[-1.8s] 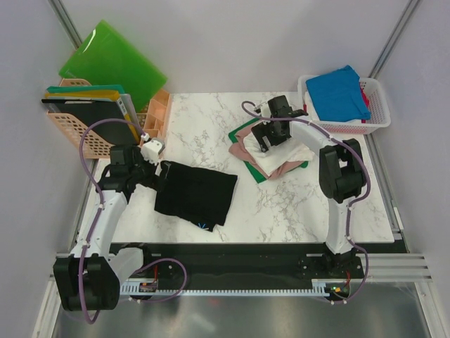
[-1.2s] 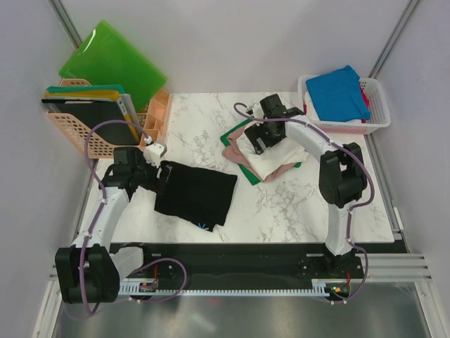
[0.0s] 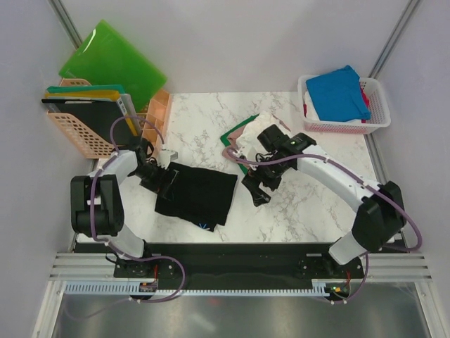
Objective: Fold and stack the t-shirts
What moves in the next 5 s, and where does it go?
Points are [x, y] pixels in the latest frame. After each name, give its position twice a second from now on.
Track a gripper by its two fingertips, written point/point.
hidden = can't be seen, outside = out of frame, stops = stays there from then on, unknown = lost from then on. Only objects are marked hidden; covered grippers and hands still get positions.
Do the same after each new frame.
robot's left gripper: [159, 193]/[174, 201] [158, 198]/[173, 204] [156, 199]/[171, 204] [159, 198]/[173, 202] [160, 198]/[174, 201] [168, 203]/[168, 204] [169, 204]/[169, 204] [170, 205]/[170, 205] stops
robot's right gripper: [255, 205]/[263, 187] [233, 213]/[239, 201] [227, 211]/[234, 202] [227, 198]/[235, 191] [219, 193]/[227, 188] [220, 199]/[220, 199] [220, 201]/[227, 196] [223, 196]/[232, 191] [227, 191]/[237, 184] [226, 183]/[236, 177] [216, 191]/[225, 185]

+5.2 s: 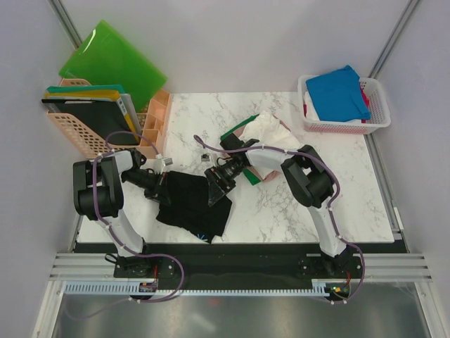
black t-shirt: [193, 204] [195, 206] [195, 202] [196, 191] [203, 178] [219, 161] [237, 138] [251, 139] [260, 135] [266, 130] [270, 132]
robot's left gripper: [171, 207]/[172, 207] [172, 207]/[172, 207] [171, 198]/[171, 198] [173, 179]/[174, 180] [177, 167]/[178, 167] [198, 148]/[198, 148] [212, 130]/[212, 130] [225, 132]/[225, 133] [230, 132]/[230, 132] [236, 127]/[236, 127] [242, 131]/[242, 131]
robot's right gripper: [210, 205]/[217, 200] [221, 212]/[221, 212] [220, 206]/[220, 206] [219, 202]/[219, 201] [227, 188]/[227, 188] [240, 176]/[240, 176] [266, 147]/[267, 147] [281, 142]/[281, 142] [287, 140]/[287, 140] [296, 132]/[296, 132] [301, 134]/[301, 134]

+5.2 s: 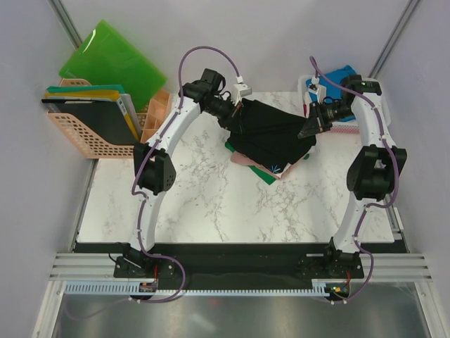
black t-shirt: [271, 134] [271, 137] [271, 138] [276, 136] [287, 132] [286, 133] [285, 134] [285, 134] [282, 137] [278, 134] [280, 141]
white t-shirt: [276, 144] [276, 144] [276, 144] [278, 143] [285, 141] [285, 142] [285, 142] [285, 142] hidden hidden hidden
pink t-shirt: [269, 149] [270, 148] [271, 148] [273, 147] [280, 145] [279, 145] [279, 145] [279, 145] [279, 145] [276, 142] [278, 149]
green t-shirt: [267, 149] [268, 149] [269, 148] [271, 147] [276, 145] [276, 145] [276, 145] [276, 145] [276, 145] [273, 142] [275, 148]
robot's left gripper: [242, 132]/[242, 132] [244, 139]/[244, 139] [244, 136]/[244, 136] [243, 133]/[244, 135] [220, 131]/[227, 140] [213, 141]/[221, 150] [185, 124]/[201, 139] [160, 135]/[181, 150] [159, 143]/[180, 157] [163, 149]/[182, 163] [162, 147]/[182, 162]
robot's right gripper: [300, 136]/[301, 136] [299, 141]/[300, 141] [299, 135]/[300, 135] [301, 133]/[302, 133] [316, 129]/[319, 129] [318, 129]/[340, 125] [303, 124]/[325, 118] [275, 117]/[295, 112] [271, 142]/[291, 137] [267, 141]/[286, 136] [266, 146]/[285, 138]

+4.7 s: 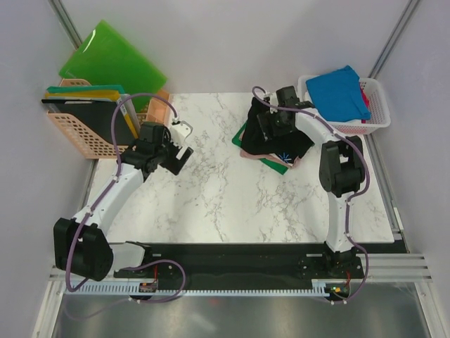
black t-shirt: [275, 131] [284, 150] [295, 164] [314, 162] [333, 159] [337, 158] [337, 158] [337, 158] [337, 158] [337, 158] [345, 154]
pink t-shirt: [274, 139] [282, 157] [292, 171] [311, 170] [329, 168] [333, 168] [333, 168] [333, 168] [333, 168] [333, 168] [341, 163]
green t-shirt: [271, 139] [279, 157] [289, 171] [307, 169] [325, 167] [329, 166] [329, 166] [329, 166] [329, 166] [329, 166] [337, 163]
robot's right gripper: [264, 141]/[283, 135] [270, 156]/[289, 147] [289, 177]/[309, 169] [322, 177]/[344, 171] [336, 145]/[360, 140] [326, 146]/[347, 141] [323, 171]/[344, 171] [323, 160]/[344, 159] [324, 165]/[345, 165] [327, 169]/[348, 171] [333, 168]/[355, 171]

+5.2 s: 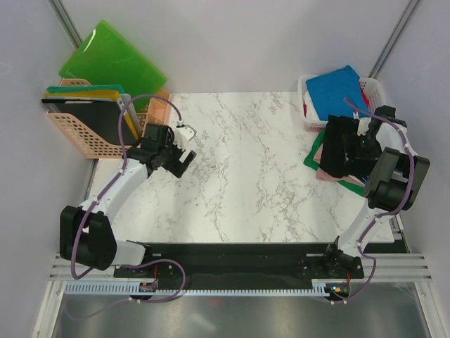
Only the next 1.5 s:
black t-shirt: [352, 149] [361, 148] [363, 149] [365, 149]
robot's left gripper: [168, 154]/[186, 169] [168, 155]/[186, 170] [169, 154]/[187, 169] [163, 139]/[186, 149]
robot's right gripper: [345, 165]/[368, 165] [355, 165]/[378, 160] [355, 149]/[380, 143] [351, 126]/[377, 124]

